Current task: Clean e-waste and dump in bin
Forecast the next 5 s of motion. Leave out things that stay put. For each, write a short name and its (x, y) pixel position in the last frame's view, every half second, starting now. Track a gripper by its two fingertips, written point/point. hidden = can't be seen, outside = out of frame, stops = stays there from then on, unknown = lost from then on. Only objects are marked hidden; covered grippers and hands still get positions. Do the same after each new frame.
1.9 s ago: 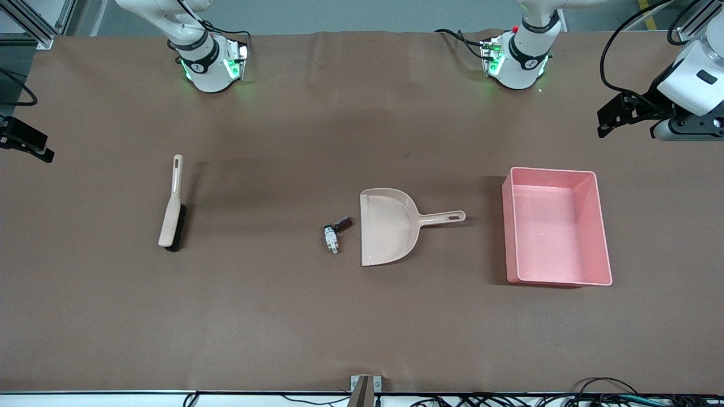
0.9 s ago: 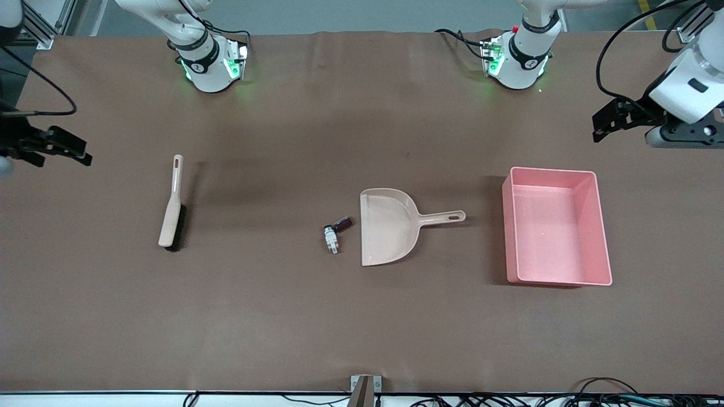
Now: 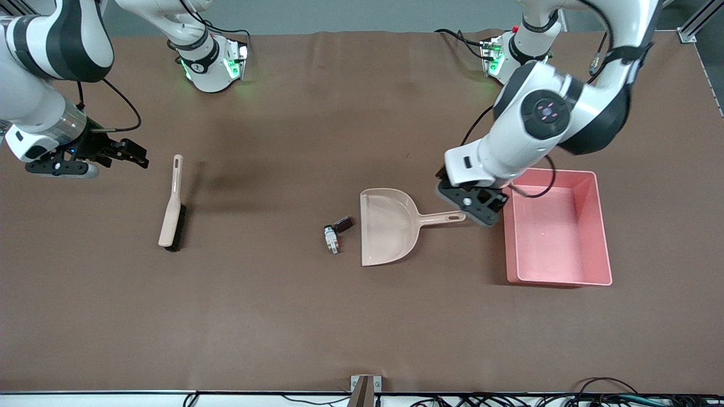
beige hand brush: (173, 210) (173, 210) (173, 210) (173, 210) (173, 210) (173, 210) (173, 210) (191, 208) (232, 205) (274, 202) (303, 203)
robot's left gripper: (443, 189)/(473, 210) (426, 196)/(441, 219) (425, 205)/(433, 228) (421, 210)/(428, 232) (419, 217)/(424, 235) (422, 221)/(426, 235) (421, 221)/(424, 235) (421, 223)/(423, 233) (421, 222)/(422, 232) (420, 221)/(421, 232) (413, 224)/(413, 234)
robot's right gripper: (112, 164)/(146, 165) (137, 171)/(168, 171) (155, 176)/(184, 178) (165, 180)/(191, 181) (172, 181)/(189, 182) (174, 182)/(186, 182) (176, 182)/(183, 183) (174, 179)/(182, 180) (204, 181)/(211, 182) (265, 173)/(272, 174) (315, 175)/(323, 176)

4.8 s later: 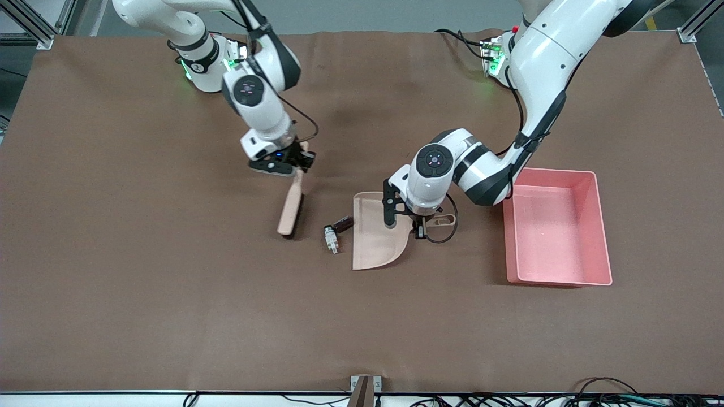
beige hand brush: (294, 200) (311, 205) (328, 210) (352, 204) (354, 201) (326, 210) (236, 214) (203, 201) (187, 196) (180, 194) (176, 193)
beige dustpan: (386, 228) (383, 229) (380, 230) (379, 231) (381, 233) (387, 238) (391, 241) (430, 254) (483, 256) (543, 251) (594, 240)
white electrical switch component: (331, 240) (335, 240) (338, 241) (355, 243) (370, 245) (375, 251) (379, 255) (417, 270) (471, 272) (532, 269) (583, 258)
dark cylindrical capacitor: (343, 224) (344, 222) (345, 219) (364, 214) (377, 219) (382, 225) (381, 229) (432, 235) (489, 234) (548, 228) (598, 218)
robot's left gripper: (414, 222)/(415, 232) (412, 225)/(413, 236) (409, 224)/(410, 234) (410, 224)/(410, 235) (412, 226)/(413, 236) (418, 231)/(419, 242) (425, 237)/(425, 248) (460, 249)/(462, 262) (529, 248)/(534, 261) (589, 241)/(595, 255) (643, 227)/(648, 240)
robot's right gripper: (298, 169)/(306, 170) (316, 180)/(324, 182) (328, 181)/(335, 182) (357, 174)/(365, 175) (368, 161)/(376, 163) (342, 169)/(350, 171) (245, 180)/(253, 182) (199, 168)/(207, 168) (189, 165)/(196, 165) (179, 164)/(186, 164) (174, 163)/(190, 165)

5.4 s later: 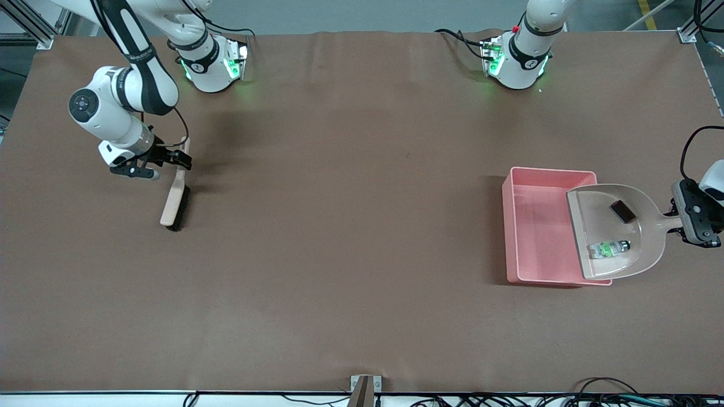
beige dustpan: (623, 231) (606, 223) (614, 215) (622, 220) (591, 228) (504, 231) (431, 229) (405, 221) (398, 221) (391, 220) (387, 220)
white electrical switch component: (610, 249) (589, 251) (579, 244) (548, 242) hidden hidden (534, 241) stops
dark cylindrical capacitor: (622, 211) (566, 235) hidden hidden hidden hidden hidden hidden hidden hidden hidden
robot's left gripper: (665, 218)/(669, 232) (650, 214)/(653, 227) (661, 206)/(663, 219) (669, 211)/(670, 224) (648, 218)/(652, 232) (537, 219)/(541, 232) (463, 222)/(464, 234) (434, 215)/(435, 226) (427, 212)/(428, 223) (423, 213)/(424, 224) (417, 212)/(418, 226)
robot's right gripper: (162, 164)/(188, 167) (125, 173)/(154, 177) (45, 155)/(82, 159) outside/(33, 142) outside/(28, 158) (7, 141)/(53, 145) (9, 141)/(57, 146) outside/(40, 146) stops

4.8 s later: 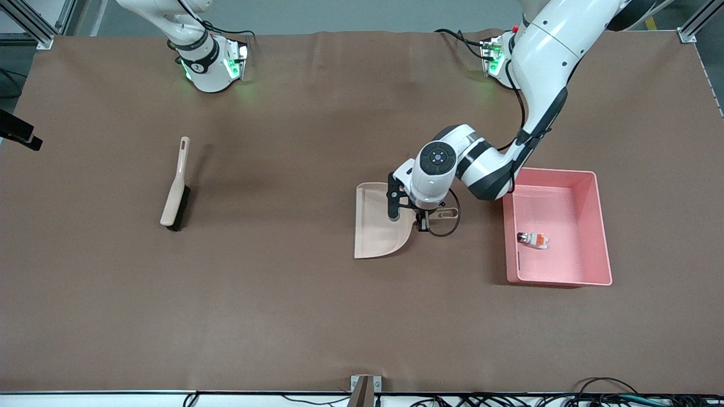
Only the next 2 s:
robot's left gripper: (418, 213)/(418, 224) (425, 218)/(429, 246) (485, 225)/(513, 254) (538, 204)/(583, 220) (604, 163)/(654, 170)

